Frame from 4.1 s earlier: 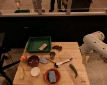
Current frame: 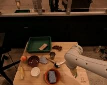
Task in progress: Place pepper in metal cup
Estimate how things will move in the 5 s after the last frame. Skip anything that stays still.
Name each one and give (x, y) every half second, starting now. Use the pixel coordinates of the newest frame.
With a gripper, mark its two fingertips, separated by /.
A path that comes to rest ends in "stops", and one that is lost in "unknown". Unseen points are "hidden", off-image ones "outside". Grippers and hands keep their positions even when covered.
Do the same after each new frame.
robot's right gripper: (74, 75)/(65, 63) (70, 77)/(61, 66) (67, 80)/(57, 68) (67, 79)/(59, 67) (70, 80)/(66, 66) (73, 81)/(71, 67) (75, 79)/(74, 65) (75, 77)/(75, 63) (76, 77)/(75, 63) (76, 76)/(76, 63) (77, 75)/(77, 62)

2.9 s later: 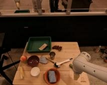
robot's right gripper: (75, 79)/(74, 66) (75, 77)/(74, 64) (76, 77)/(75, 63) (76, 76)/(76, 63) (77, 75)/(77, 62) (75, 71)/(75, 62) (74, 75)/(75, 65) (72, 71)/(72, 65) (68, 74)/(69, 63) (66, 75)/(66, 64) (63, 75)/(64, 62)

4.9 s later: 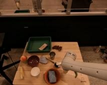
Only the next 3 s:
robot's right gripper: (64, 74)/(65, 62) (63, 78)/(65, 65) (66, 73)/(70, 62) (70, 69)/(76, 60) (70, 70)/(76, 61) (70, 72)/(76, 63) (71, 74)/(77, 66)

